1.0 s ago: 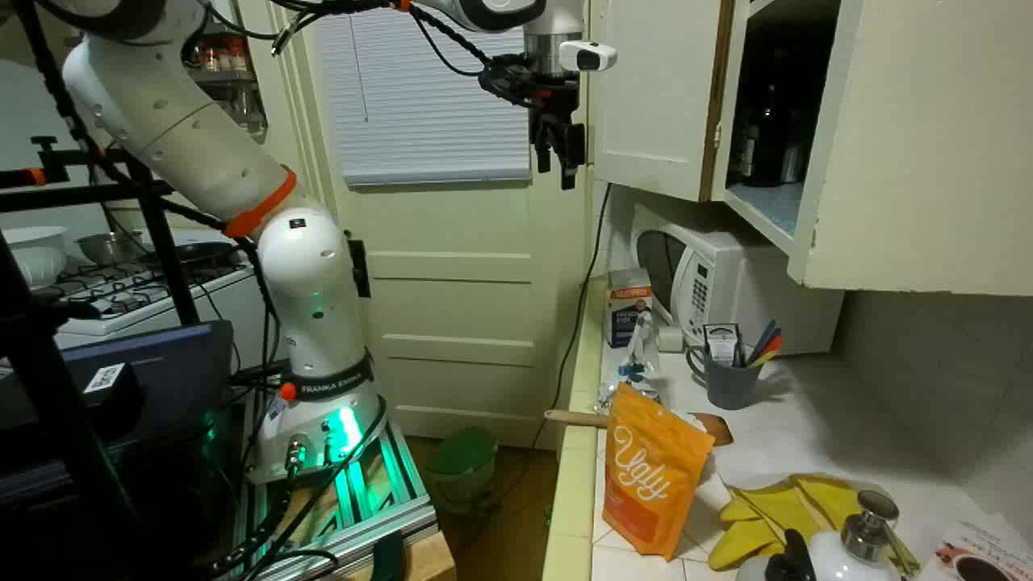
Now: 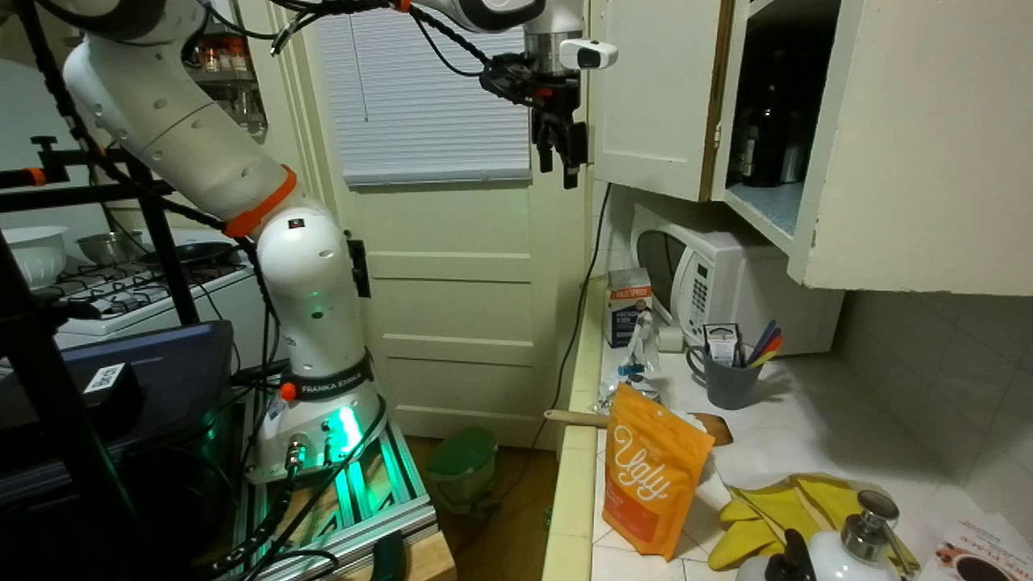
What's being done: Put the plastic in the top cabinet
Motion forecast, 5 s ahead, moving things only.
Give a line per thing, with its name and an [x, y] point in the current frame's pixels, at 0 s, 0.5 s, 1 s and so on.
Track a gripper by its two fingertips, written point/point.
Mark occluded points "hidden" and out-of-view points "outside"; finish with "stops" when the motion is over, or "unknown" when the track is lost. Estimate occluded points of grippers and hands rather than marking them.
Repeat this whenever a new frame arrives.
gripper: [571, 189]/[548, 174] [586, 221]/[563, 208] [598, 275]/[577, 257] [604, 284]/[584, 264] [602, 325]/[585, 309] [606, 364]/[594, 347] [589, 389]/[580, 369] [631, 365]/[618, 351] [634, 377]/[619, 363] [629, 392]/[610, 375] [622, 401]/[610, 387]

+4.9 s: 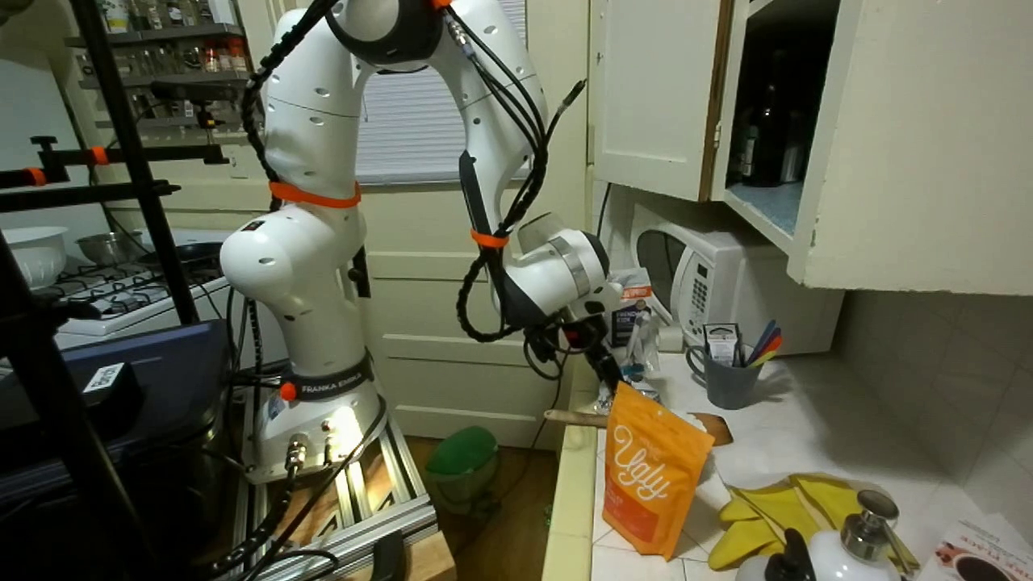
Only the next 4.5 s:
clear plastic bag: [634, 366] [636, 373] [641, 358] [652, 285] [663, 212] [683, 154] [722, 127] [762, 99] [791, 88] [785, 145]
gripper: [623, 400]/[607, 383] [623, 405]/[618, 398] [632, 376]/[630, 373] [620, 309]/[618, 306] [636, 240]/[634, 238] [670, 187]/[668, 186] [701, 145]/[698, 145] [761, 113]/[758, 113] [795, 108]/[791, 109] [819, 117]/[797, 120]

